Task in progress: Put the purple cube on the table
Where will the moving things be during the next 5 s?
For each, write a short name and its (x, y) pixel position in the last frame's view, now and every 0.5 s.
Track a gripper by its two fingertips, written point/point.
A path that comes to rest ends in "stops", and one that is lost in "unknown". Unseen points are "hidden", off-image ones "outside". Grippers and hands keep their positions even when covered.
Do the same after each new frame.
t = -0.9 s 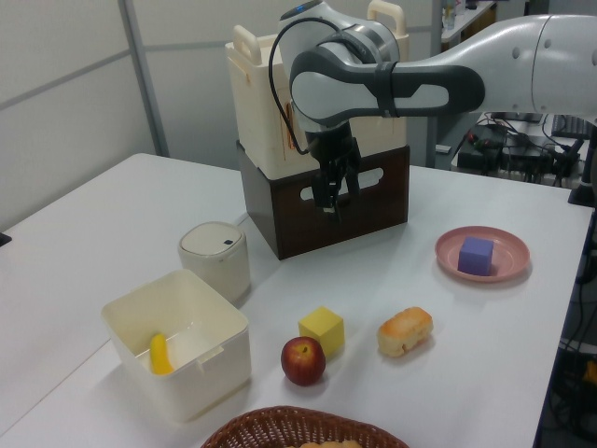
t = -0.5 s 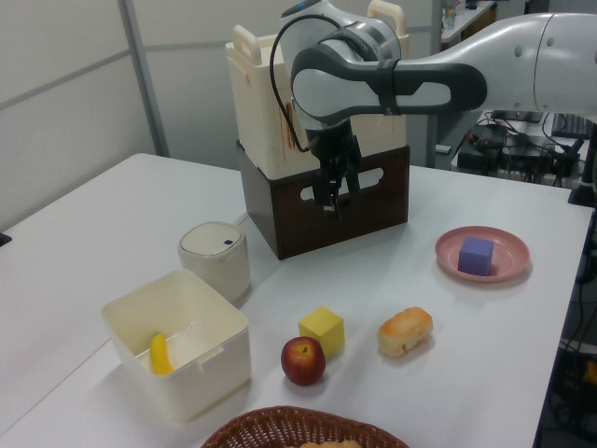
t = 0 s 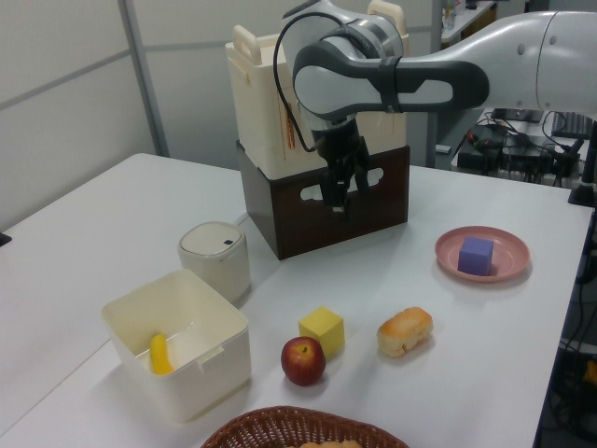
purple cube: (476, 256) (476, 256) (476, 256) (476, 256) (476, 256) (476, 256) (473, 256) (457, 238) (422, 248) (386, 277) (360, 293)
gripper: (365, 193)/(346, 219) (410, 178)/(391, 201) (457, 187)/(445, 207) (478, 211)/(470, 231) (480, 227)/(472, 247) (482, 239)/(476, 260) (477, 245)/(474, 257) (463, 224)/(460, 238) (421, 233)/(419, 246) (394, 236)/(385, 258) (382, 205)/(372, 231)

